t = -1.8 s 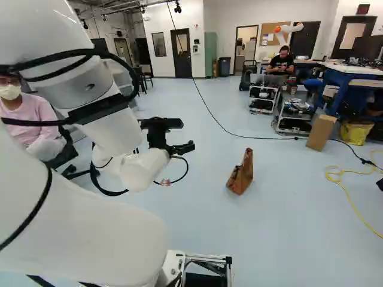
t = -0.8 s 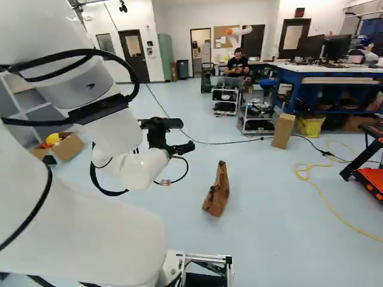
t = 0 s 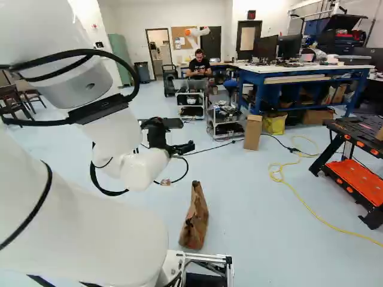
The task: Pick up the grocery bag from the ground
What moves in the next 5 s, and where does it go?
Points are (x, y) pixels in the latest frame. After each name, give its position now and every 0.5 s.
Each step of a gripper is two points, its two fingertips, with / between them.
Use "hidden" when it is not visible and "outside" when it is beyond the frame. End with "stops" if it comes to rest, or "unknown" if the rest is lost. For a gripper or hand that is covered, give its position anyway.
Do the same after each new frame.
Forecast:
black two-finger gripper: (193, 145)/(164, 142) (194, 148)/(165, 145) (194, 157)/(168, 153) (196, 169)/(172, 165) (198, 176)/(177, 173) (200, 184)/(180, 181) (203, 192)/(184, 189) (204, 199)/(186, 196) (206, 206)/(189, 203) (207, 212)/(191, 209) (203, 211)/(194, 209)

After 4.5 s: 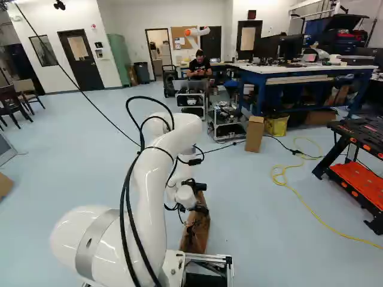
brown paper grocery bag: (196, 224) (196, 224) (196, 224) (198, 222) (196, 215) (196, 207) (197, 199) (197, 190) (197, 180) (197, 174) (197, 171)
black two-finger gripper: (208, 212)/(191, 209) (204, 211)/(194, 209) (199, 210)/(196, 210) (199, 206)/(196, 206) (199, 199)/(196, 199) (198, 192)/(195, 192) (197, 185)/(194, 184) (196, 178)/(193, 177) (195, 170)/(192, 170) (194, 165)/(191, 165) (194, 163)/(191, 163)

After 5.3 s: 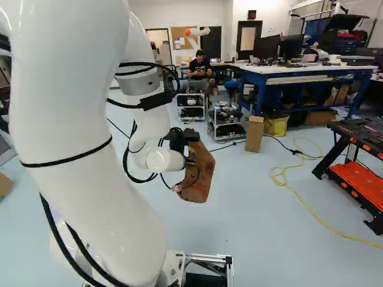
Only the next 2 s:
brown paper grocery bag: (196, 169) (193, 161) (189, 152) (185, 146) (183, 143)
black two-finger gripper: (193, 162)/(190, 161) (190, 157)/(187, 157) (185, 151)/(182, 150) (182, 147)/(179, 146) (180, 145)/(177, 145)

